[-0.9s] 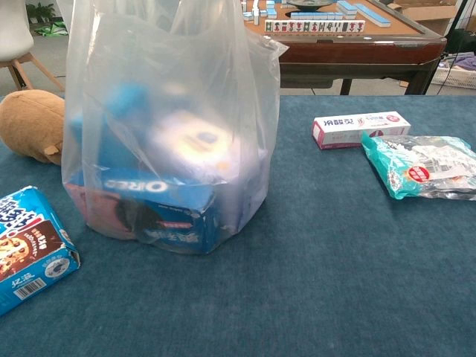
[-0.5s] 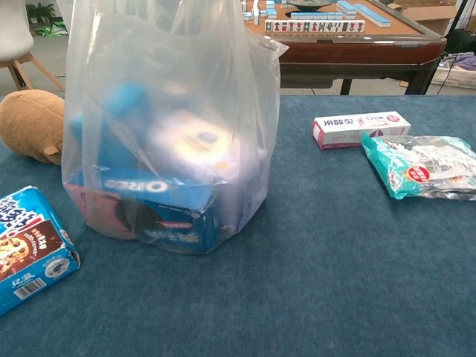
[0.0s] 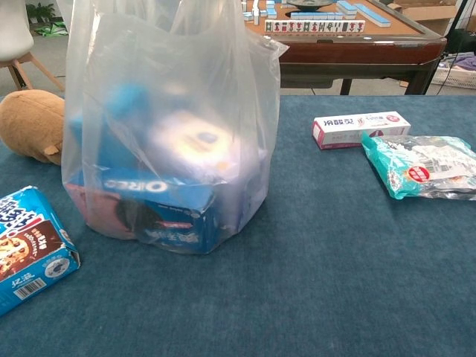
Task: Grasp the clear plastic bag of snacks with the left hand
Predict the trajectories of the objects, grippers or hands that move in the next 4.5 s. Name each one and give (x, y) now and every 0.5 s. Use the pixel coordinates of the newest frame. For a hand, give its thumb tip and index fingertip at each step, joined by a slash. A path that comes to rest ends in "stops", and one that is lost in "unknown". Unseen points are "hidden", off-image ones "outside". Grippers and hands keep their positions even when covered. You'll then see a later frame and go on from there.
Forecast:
clear plastic bag of snacks: (171, 130) (171, 130) (170, 130) (171, 131) (173, 133) (178, 135) (186, 135) (193, 135) (196, 134) (203, 132)
left robot hand: outside outside (100, 0)/(127, 2) (142, 0)/(175, 12) (190, 0)/(225, 13) (228, 0)/(266, 15) (251, 0)/(293, 16) (252, 0)/(285, 8) outside outside

